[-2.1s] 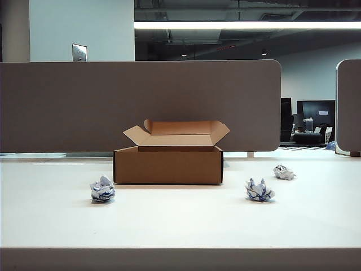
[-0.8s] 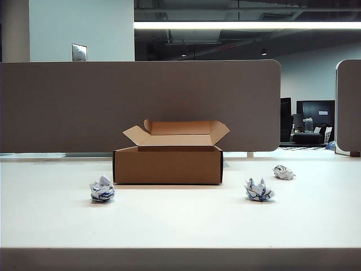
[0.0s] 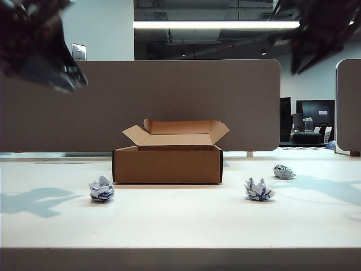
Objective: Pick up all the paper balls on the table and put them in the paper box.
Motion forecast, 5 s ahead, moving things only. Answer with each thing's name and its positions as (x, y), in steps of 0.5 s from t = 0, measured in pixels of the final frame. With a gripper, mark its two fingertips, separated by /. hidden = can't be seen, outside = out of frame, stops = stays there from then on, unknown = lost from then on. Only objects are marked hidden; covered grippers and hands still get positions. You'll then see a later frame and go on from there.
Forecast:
crumpled paper ball with blue markings: (102, 189) (102, 189) (102, 189) (101, 189) (98, 190) (96, 190) (95, 190) (101, 179) (129, 131) (147, 104) hidden
crumpled white paper ball: (284, 172) (284, 172) (284, 172) (284, 172) (284, 172) (284, 172) (287, 169) (284, 165) (248, 127) (206, 94) hidden
robot's left gripper: (71, 89)/(84, 84) (79, 148)/(95, 146) (86, 177)/(108, 173) (94, 180)/(115, 183) (94, 194)/(115, 196) (95, 196)/(112, 197) (98, 196)/(109, 197) (105, 190)/(111, 190) (140, 105)/(146, 104) (148, 113)/(158, 111) (145, 113)/(155, 110)
robot's right gripper: (294, 72)/(298, 71) (278, 117)/(307, 111) (279, 136)/(308, 137) (278, 144)/(306, 145) (272, 148)/(298, 150) (270, 168)/(297, 171) (277, 173)/(289, 174) (281, 174)/(284, 174) (241, 119)/(244, 121) (195, 112)/(205, 116) (212, 125)/(231, 130)

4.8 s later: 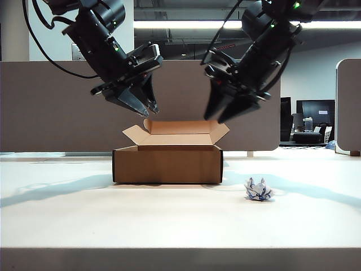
crumpled paper ball with blue markings: (260, 191) (260, 191) (260, 191) (260, 191) (260, 191) (252, 184) (202, 110) hidden hidden hidden hidden
robot's left gripper: (148, 116)/(158, 113) (130, 92)/(141, 87) (79, 13)/(90, 2) outside outside outside outside outside outside outside outside
robot's right gripper: (204, 118)/(217, 122) (239, 139)/(259, 142) (246, 166)/(271, 167) (247, 167)/(275, 167) (252, 190)/(277, 190) (256, 196)/(262, 196) (199, 116)/(203, 117) (178, 116)/(191, 121) (195, 81)/(198, 82) outside outside

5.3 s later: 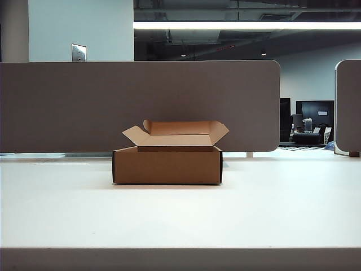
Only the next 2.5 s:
robot's left gripper: outside (17, 77)/(20, 76) (5, 73)/(8, 72) outside outside outside

